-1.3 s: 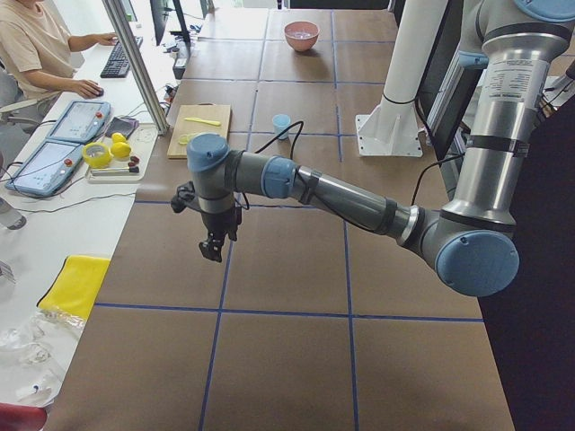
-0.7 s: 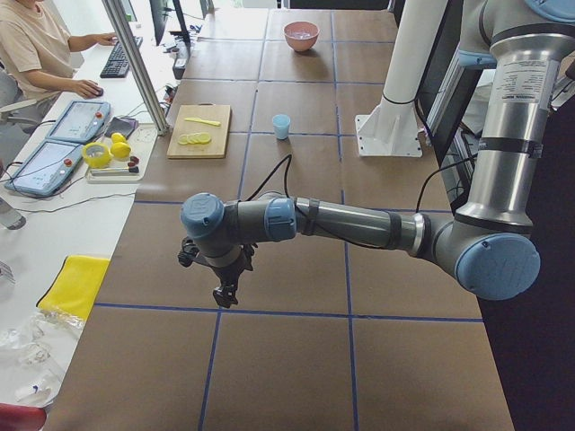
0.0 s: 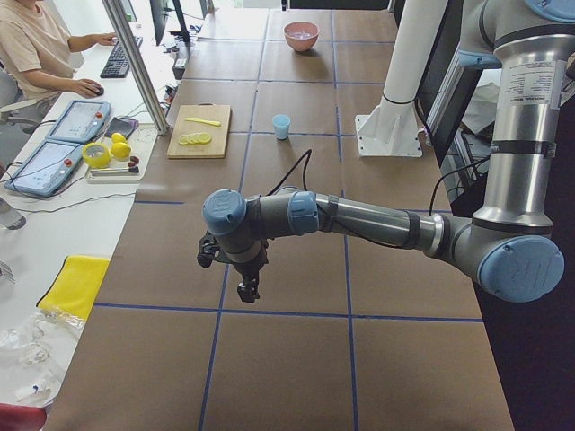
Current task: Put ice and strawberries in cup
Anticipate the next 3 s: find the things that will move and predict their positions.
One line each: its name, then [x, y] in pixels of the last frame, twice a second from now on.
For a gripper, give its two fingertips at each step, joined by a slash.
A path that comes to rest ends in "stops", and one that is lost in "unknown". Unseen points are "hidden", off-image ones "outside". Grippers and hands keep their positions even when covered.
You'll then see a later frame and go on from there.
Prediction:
robot's left gripper: [256, 297]/[265, 265] [262, 297]/[268, 265] [273, 300]/[278, 268] [276, 299]/[281, 267] [270, 295]/[277, 263] [264, 300]/[271, 268] [259, 300]/[268, 268]

